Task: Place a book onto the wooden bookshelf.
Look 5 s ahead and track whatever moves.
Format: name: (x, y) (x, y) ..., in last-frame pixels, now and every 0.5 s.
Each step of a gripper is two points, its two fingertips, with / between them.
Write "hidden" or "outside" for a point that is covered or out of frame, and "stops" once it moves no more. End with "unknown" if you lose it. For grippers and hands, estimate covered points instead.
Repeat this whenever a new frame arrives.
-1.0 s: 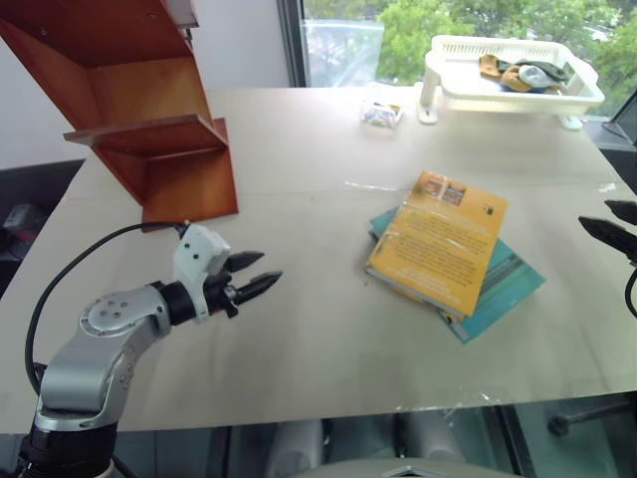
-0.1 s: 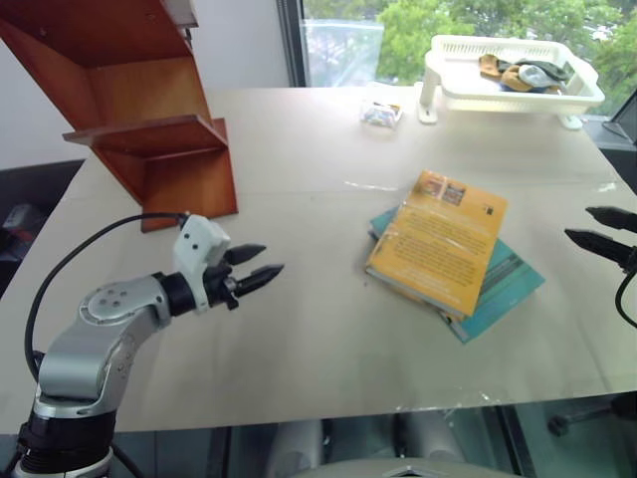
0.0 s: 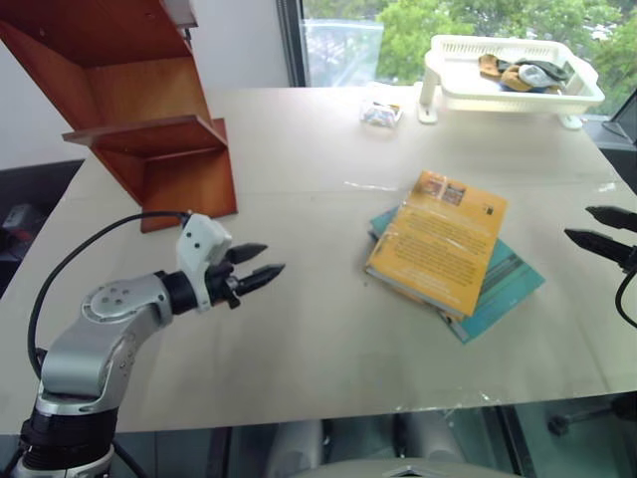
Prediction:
yellow paperback book: (441, 240) (441, 240) (441, 240) (441, 240) (422, 238) (388, 249) (359, 273) (347, 285) (347, 285) (325, 312) (325, 312)
teal book: (456, 257) (456, 257) (456, 257) (456, 257) (438, 256) (406, 266) (378, 286) (369, 298) stops
left gripper: (285, 264)/(268, 246) (288, 259)/(270, 240) (289, 259)/(271, 240) (279, 264)/(266, 239) (260, 279)/(258, 243) (254, 286)/(255, 248) (252, 290)/(253, 254) (247, 293)/(248, 257) (240, 288)/(239, 253) (237, 297)/(235, 263) (242, 286)/(237, 268)
right gripper: (564, 230)/(585, 208) (553, 234)/(577, 216) (526, 244)/(553, 235) (504, 258)/(528, 256) (468, 264)/(500, 260) (437, 278)/(464, 263) (418, 300)/(435, 269) (427, 302)/(436, 266) (401, 246)/(416, 222) (365, 265)/(378, 239) (420, 256)/(428, 215)

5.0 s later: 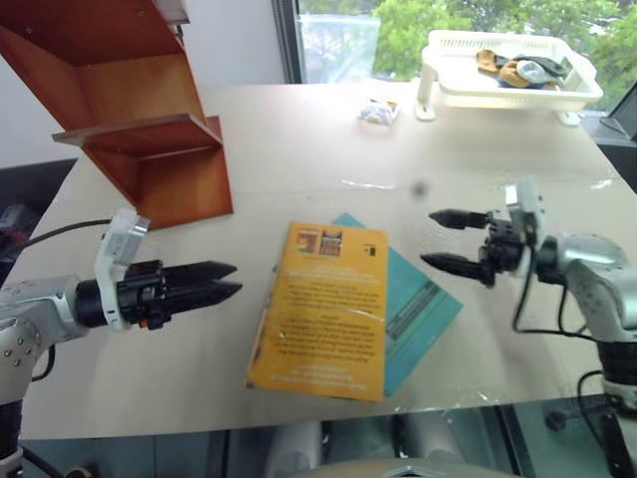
yellow paperback book: (325, 312) (331, 311) (338, 311) (344, 282) (346, 152) (312, 51) (212, 30) (151, 44) (122, 73) (146, 93) (155, 97)
left gripper: (242, 286)/(237, 268) (263, 294)/(258, 286) (289, 300)/(282, 301) (295, 283)/(288, 286) (287, 167)/(278, 169) (254, 43)/(243, 37) (165, 10)/(157, 3) (113, 30)/(107, 15) (77, 75)/(74, 49) (82, 129)/(74, 76) (71, 135)/(56, 61)
right gripper: (420, 256)/(428, 215) (455, 298)/(454, 241) (478, 324)/(472, 256) (494, 319)/(487, 251) (559, 237)/(552, 192) (612, 121)/(607, 113) (610, 114)/(610, 112) (607, 104)/(619, 114) (605, 103)/(615, 115) (595, 106)/(610, 121) (602, 105)/(618, 121)

